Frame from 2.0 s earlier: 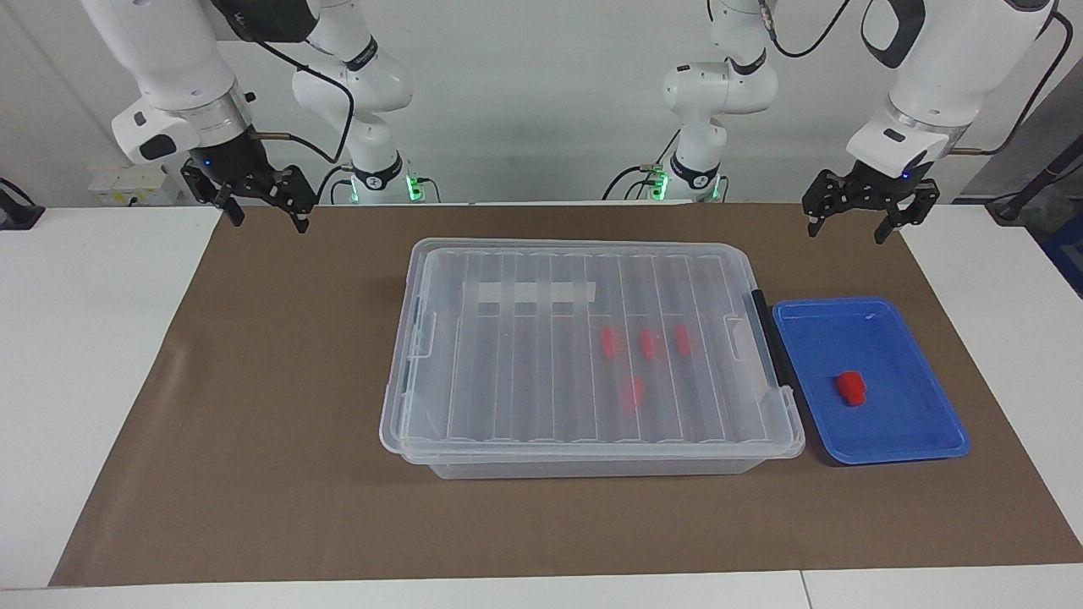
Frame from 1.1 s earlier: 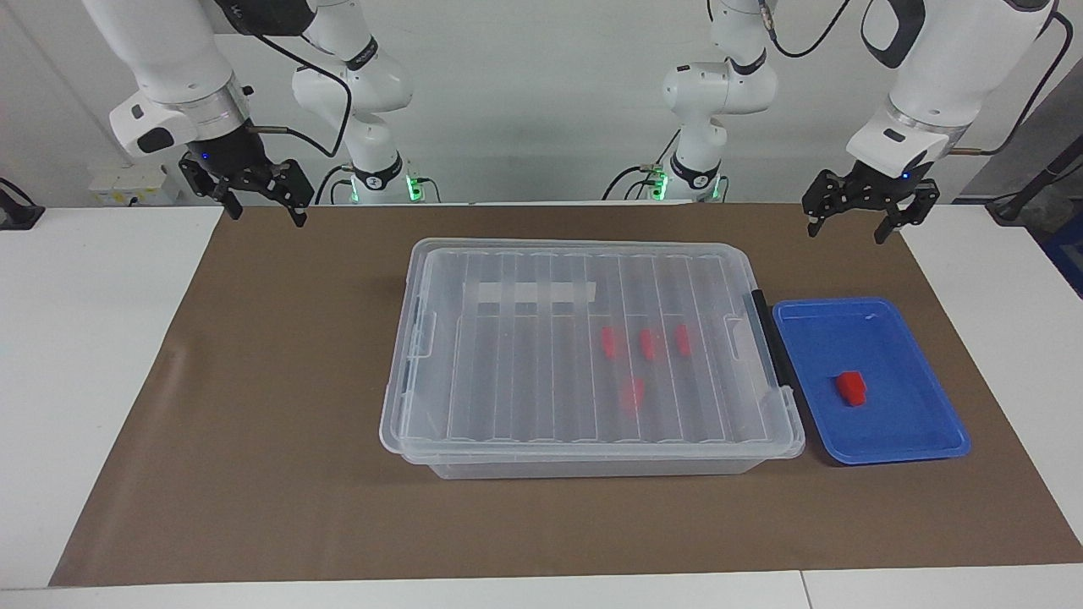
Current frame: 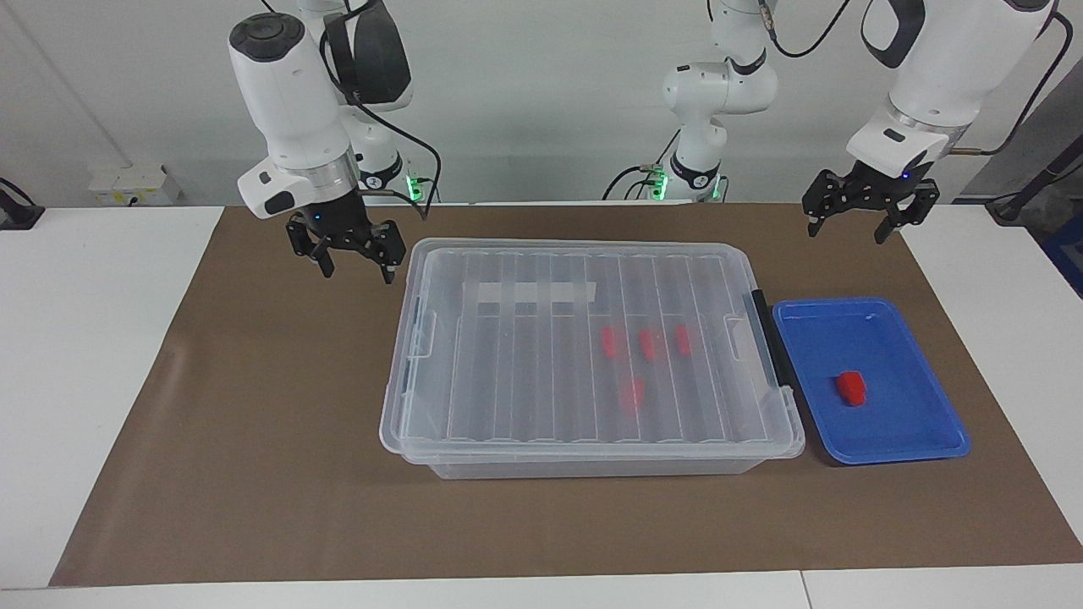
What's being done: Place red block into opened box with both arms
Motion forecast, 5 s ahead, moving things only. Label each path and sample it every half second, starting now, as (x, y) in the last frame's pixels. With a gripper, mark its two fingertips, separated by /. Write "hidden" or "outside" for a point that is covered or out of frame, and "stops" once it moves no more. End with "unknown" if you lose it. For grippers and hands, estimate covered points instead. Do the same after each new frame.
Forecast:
clear plastic lid: (582, 343) (582, 343) (582, 343) (582, 343) (572, 343) (542, 343) (499, 343) (457, 342) (443, 342) stops
robot's left gripper: (817, 232)/(879, 238) (819, 232)/(881, 237) (830, 232)/(891, 236) (833, 232)/(894, 236) (842, 244)/(902, 246) (851, 266)/(909, 265) (870, 284)/(922, 279) (839, 306)/(888, 303) (835, 324)/(884, 321) (827, 353)/(875, 352) (833, 369)/(881, 368)
robot's right gripper: (332, 274)/(387, 280) (358, 318)/(411, 323) (369, 321)/(421, 325) (365, 323)/(417, 327) (350, 327)/(403, 330) (312, 336)/(367, 333) (269, 342)/(327, 333) (228, 344)/(287, 328) (212, 344)/(271, 326) (206, 329)/(267, 315) (223, 281)/(284, 280)

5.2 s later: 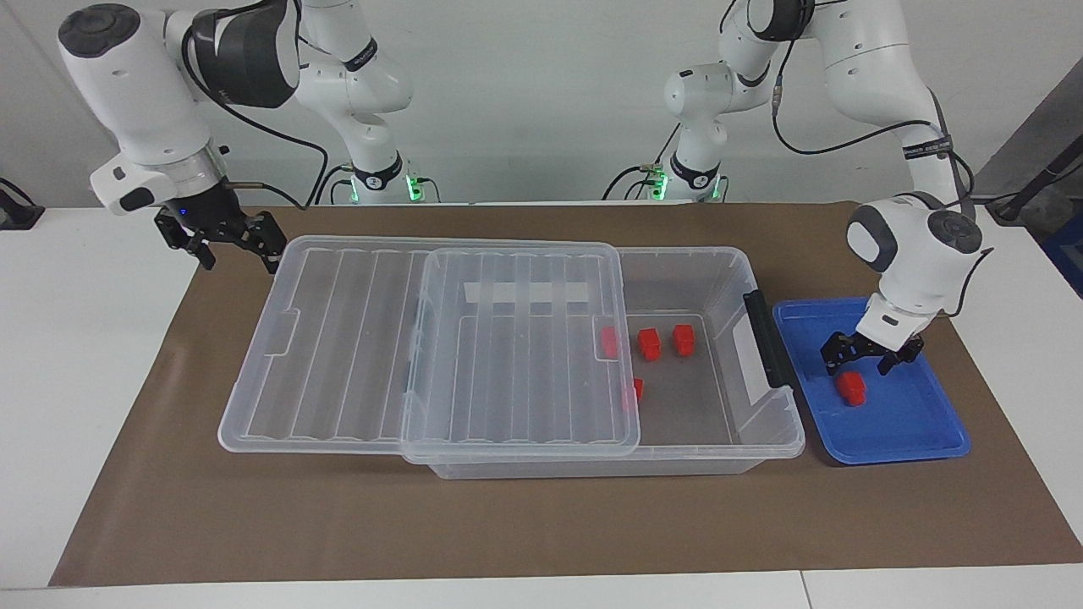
red block: (851, 387) (851, 387) (852, 388) (856, 389) (857, 387) (863, 369) (837, 341) (776, 330) (741, 338) (712, 359) (695, 382)
robot's left gripper: (835, 372)/(883, 371) (835, 383)/(882, 382) (837, 385)/(879, 383) (843, 387)/(868, 386) (846, 388)/(863, 387) (857, 369)/(875, 369) (829, 332)/(847, 331) (759, 324)/(777, 320) (723, 332)/(739, 327) (706, 354)/(723, 349) (680, 387)/(696, 382)
robot's right gripper: (213, 266)/(272, 270) (206, 227)/(267, 235) (211, 231)/(271, 238) (221, 233)/(282, 239) stops

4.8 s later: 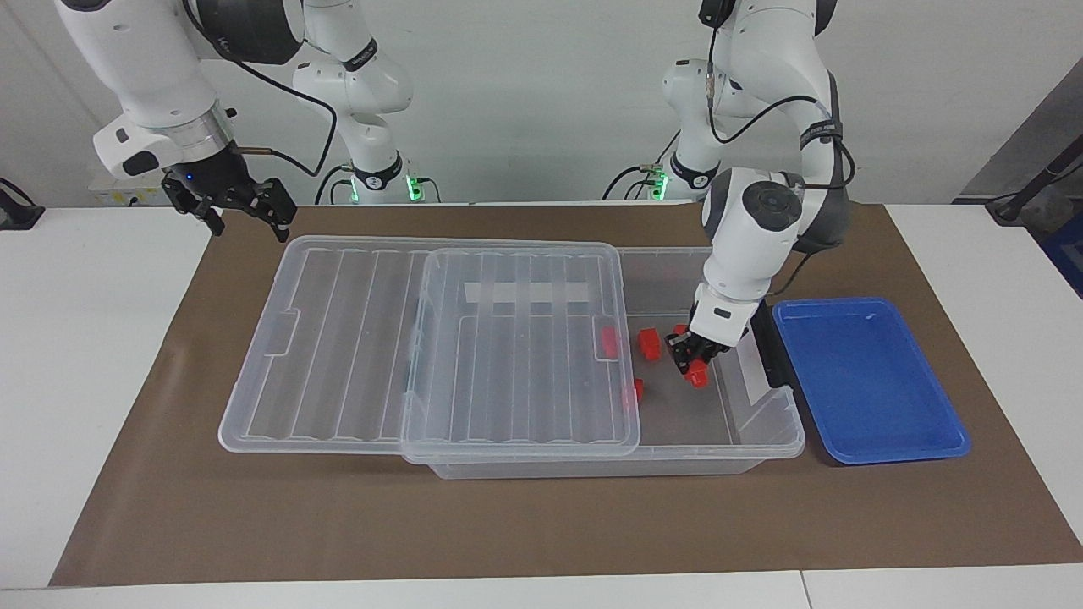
clear plastic lid: (442, 342) (442, 342) (442, 342) (442, 342) (442, 342) (442, 342) (442, 342) (442, 342) (442, 342) (460, 342) (495, 342)
red block: (696, 370) (694, 394) (692, 404) stops
robot's left gripper: (686, 370)/(702, 365) (684, 396)/(701, 392) (682, 407)/(697, 403) (680, 409)/(695, 405) (673, 410)/(705, 401) (671, 406)/(713, 394) (686, 367)/(732, 353) (716, 330)/(764, 314) (816, 308)/(870, 304) (844, 293)/(901, 293) (861, 285)/(920, 289)
robot's right gripper: (222, 230)/(282, 237) (221, 231)/(281, 238) (222, 232)/(282, 239) (222, 233)/(282, 239) (235, 249)/(266, 252) (216, 294)/(217, 294) (217, 337)/(218, 337) (226, 351)/(226, 351) (237, 353)/(238, 353) (260, 354)/(260, 354) (302, 353)/(303, 353)

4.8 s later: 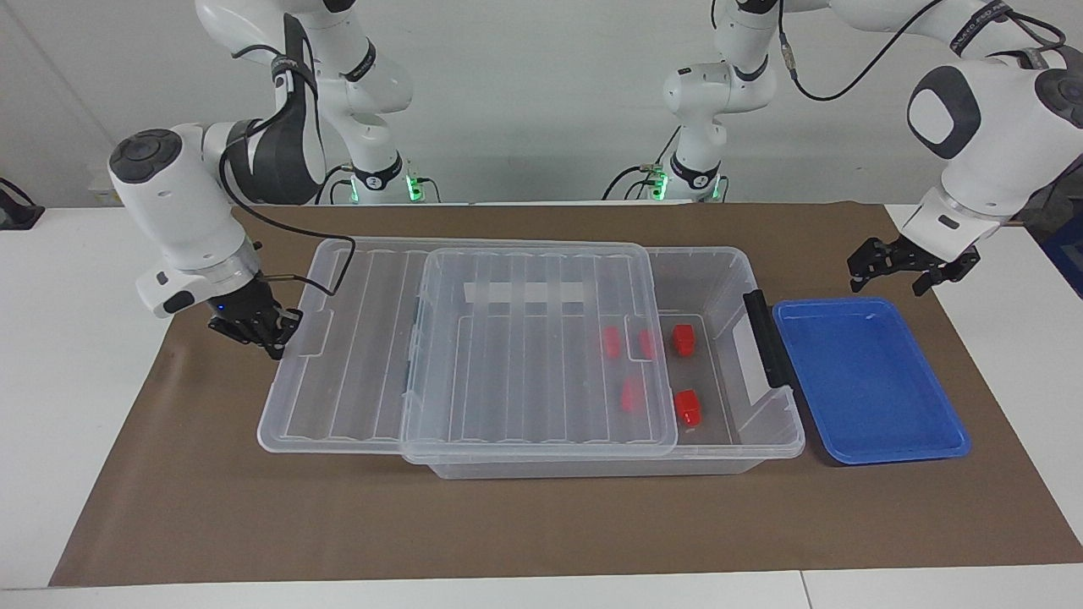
clear plastic lid: (476, 342) (516, 343) (554, 343) (581, 343) stops
robot's left gripper: (860, 287)/(918, 290) (856, 285)/(914, 290) (859, 263)/(920, 268) (833, 242)/(895, 251) (819, 228)/(882, 238) stops
robot's right gripper: (279, 354)/(280, 354) (321, 351)/(322, 351) (361, 346)/(361, 345) (390, 339)/(391, 339) (397, 337)/(397, 337) (385, 333)/(385, 333) (328, 317)/(328, 317) (298, 279)/(299, 279) (266, 245)/(302, 249) (246, 226)/(306, 233) (241, 222)/(300, 230)

